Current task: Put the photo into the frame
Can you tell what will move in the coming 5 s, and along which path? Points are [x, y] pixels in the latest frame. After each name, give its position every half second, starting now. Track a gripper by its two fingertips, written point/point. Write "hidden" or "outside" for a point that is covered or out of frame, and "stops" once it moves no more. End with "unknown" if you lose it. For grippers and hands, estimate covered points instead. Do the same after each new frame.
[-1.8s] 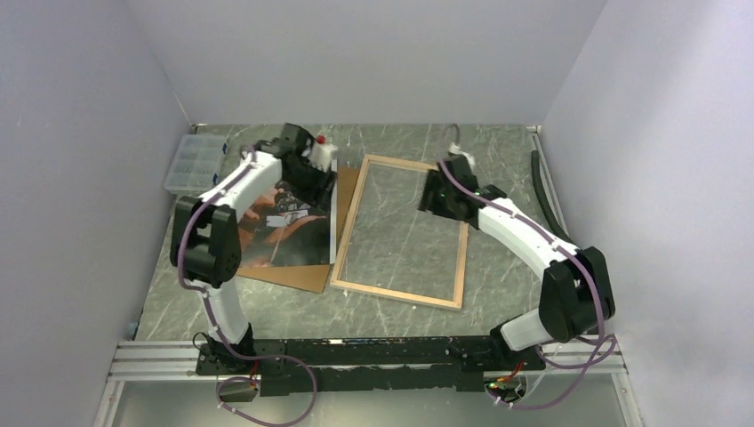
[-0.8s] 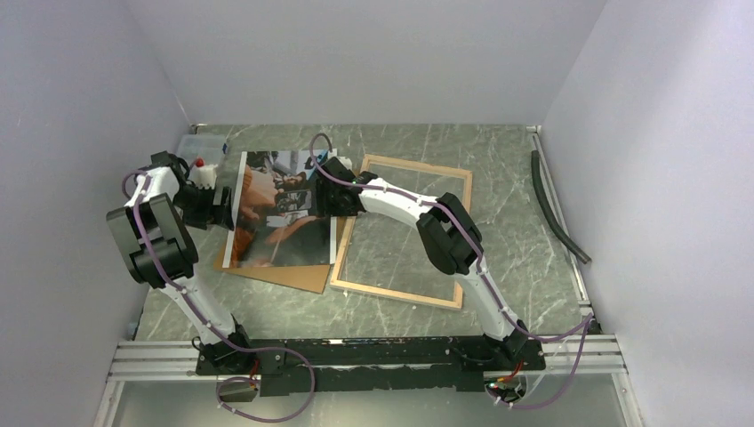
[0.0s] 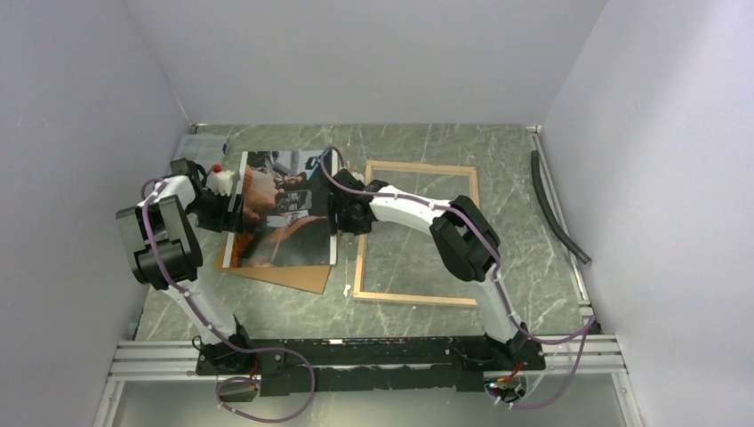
printed photo with white back: [285, 208] [285, 208] [282, 207] [280, 207] [285, 207] [299, 201] [374, 174] [450, 147] [409, 209] [412, 231] [414, 230]
robot's left gripper: [223, 231]/[244, 233] [224, 231]/[242, 234] [225, 231]/[242, 234] [225, 231]/[242, 234] [230, 233]/[245, 235] [226, 231]/[249, 233] [219, 210]/[244, 212] [223, 210]/[248, 213] [230, 210]/[254, 213] [265, 212]/[288, 220] [267, 216]/[290, 224]
robot's right gripper: [333, 234]/[354, 234] [325, 252]/[337, 254] [325, 256]/[332, 257] [312, 247]/[321, 251] [317, 257]/[324, 262] [324, 241]/[324, 241] [402, 181]/[403, 181] [421, 211]/[421, 211] [393, 255]/[394, 255] [405, 285]/[405, 285] [391, 269]/[391, 269]

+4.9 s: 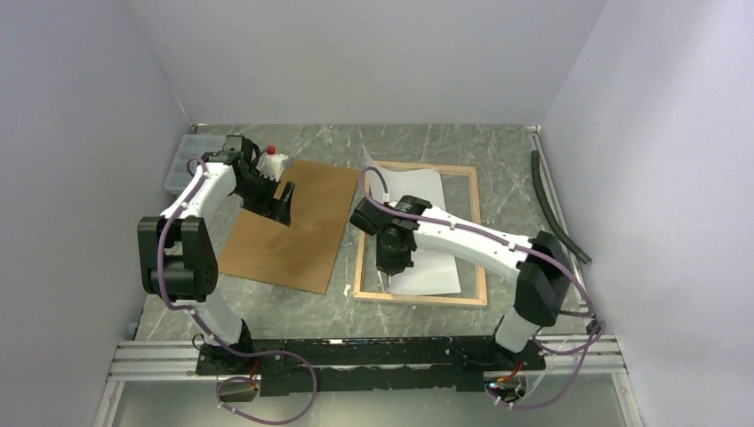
printed photo with white back: [413, 230] [417, 231] [445, 208] [494, 178] [502, 171] [435, 178] [437, 214] [441, 233] [432, 231] [427, 229] [423, 230]
robot's right gripper: [391, 271]/[392, 271] [408, 269]/[408, 269] [423, 257]/[424, 257] [491, 228]/[491, 229] [449, 225]/[449, 225] [418, 218]/[418, 218] [427, 258]/[427, 257] [409, 275]/[410, 275] [389, 270]/[389, 270] stops

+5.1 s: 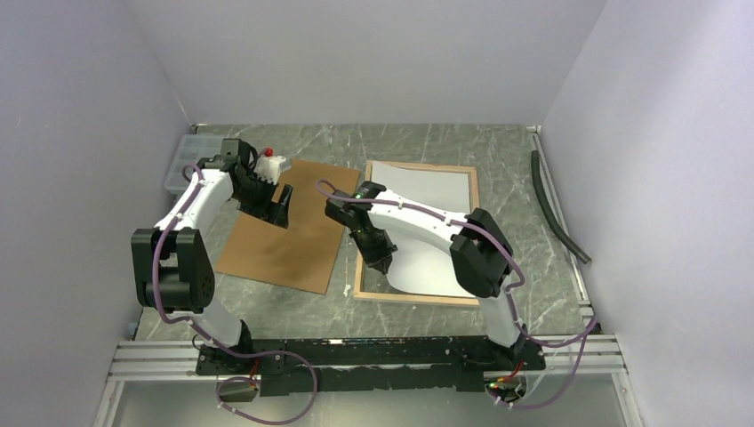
brown backing board: [291, 221] [291, 221] [291, 221] [291, 221] [291, 221] [291, 221] [291, 221] [292, 220] [293, 218] [295, 216] [314, 216]
robot's left gripper: [265, 217]/[287, 225] [264, 217]/[287, 226] [264, 216]/[287, 226] [263, 216]/[287, 226] [243, 203]/[268, 210] [197, 218]/[223, 224] [201, 228]/[221, 233] [214, 224]/[233, 229] [219, 223]/[234, 228] [226, 219]/[240, 226] [246, 216]/[259, 224]
robot's right gripper: [386, 271]/[386, 271] [391, 269]/[391, 269] [386, 271]/[399, 266] [368, 272]/[399, 261] [349, 257]/[378, 251] [313, 241]/[344, 241] [315, 237]/[346, 242] [313, 227]/[342, 237] [314, 221]/[340, 234] [317, 216]/[342, 231] [337, 215]/[360, 233]

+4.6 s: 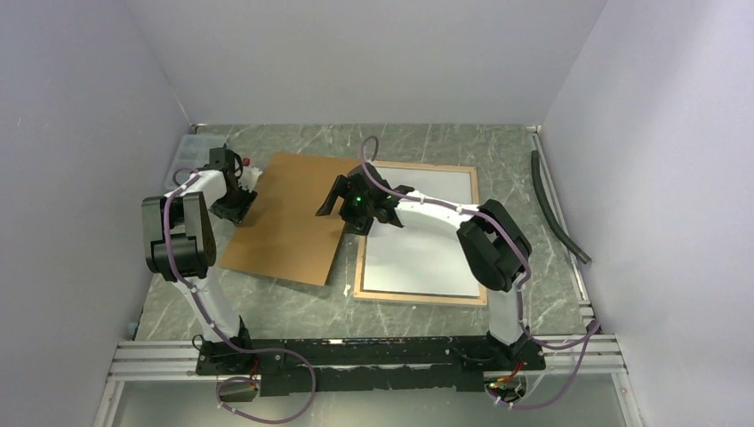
brown backing board: [296, 216] [317, 217] [335, 223] [339, 225] [339, 225] [339, 225] [338, 224] [335, 221] [334, 215] [337, 208] [333, 180]
robot's left gripper: [226, 219]/[240, 226] [250, 215]/[263, 224] [262, 219]/[276, 227] [257, 220]/[277, 230] [255, 221]/[272, 229] [260, 222]/[273, 229] [263, 222]/[276, 228] [265, 222]/[277, 228] [267, 222]/[279, 228] [274, 201]/[296, 214] [280, 219]/[287, 256]
robot's right gripper: [317, 214]/[342, 229] [342, 215]/[364, 233] [362, 222]/[382, 241] [364, 223]/[390, 237] [377, 220]/[401, 232] [375, 221]/[395, 232] [372, 223]/[391, 234] [369, 221]/[384, 233] [356, 207]/[367, 218] [365, 205]/[365, 205] [359, 178]/[360, 179]

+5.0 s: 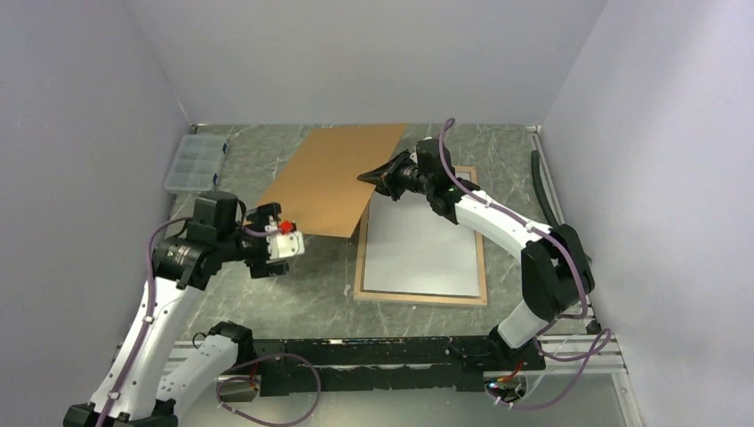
brown backing board: [332, 177] [321, 175] [312, 179] [314, 183] [317, 191] [323, 196] [323, 197] [323, 194] [356, 141] [382, 125] [377, 155]
robot's left gripper: [280, 221]/[286, 258] [285, 195]/[291, 226] [290, 207]/[291, 209] [295, 202]/[295, 202] [297, 208]/[297, 208] [299, 213]/[299, 213] [298, 217]/[298, 217] [294, 184]/[299, 212] [257, 119]/[284, 154] [247, 115]/[278, 148] [274, 158]/[293, 182]
robot's right gripper: [359, 177]/[360, 178] [352, 175]/[352, 176] [346, 176]/[347, 179] [350, 173]/[363, 195] [393, 218]/[414, 191] [377, 233]/[388, 198] [365, 218]/[369, 202] [368, 208]/[369, 208] [383, 166]/[383, 165] [424, 154]/[424, 154] [420, 183]/[420, 183]

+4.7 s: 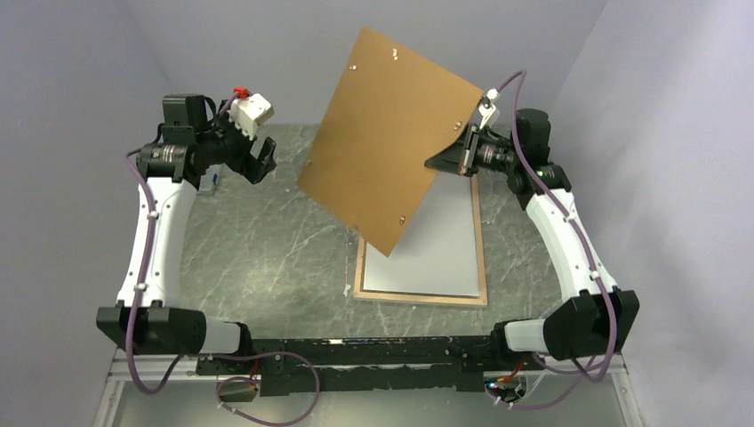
brown backing board: [385, 140] [369, 169] [355, 187] [352, 189] [355, 186] [356, 190] [347, 200] [340, 202] [359, 199] [388, 196] [417, 205]
robot's left gripper: [252, 140]/[277, 165] [282, 169]/[297, 191] [283, 170]/[290, 178] [289, 174]/[289, 174] [288, 177]/[289, 177] [292, 176]/[292, 175] [289, 172]/[289, 172] [286, 174]/[286, 174] [290, 177]/[290, 177] [298, 188]/[308, 185] [296, 197]/[315, 194]
robot's right gripper: [425, 163]/[426, 163] [419, 195]/[419, 195] [412, 202]/[412, 202] [407, 200]/[406, 200] [406, 184]/[406, 184] [408, 181]/[408, 182] [405, 191]/[404, 196] [399, 197]/[400, 203] [389, 200]/[390, 206] [408, 197]/[408, 198] [452, 190]/[452, 190]

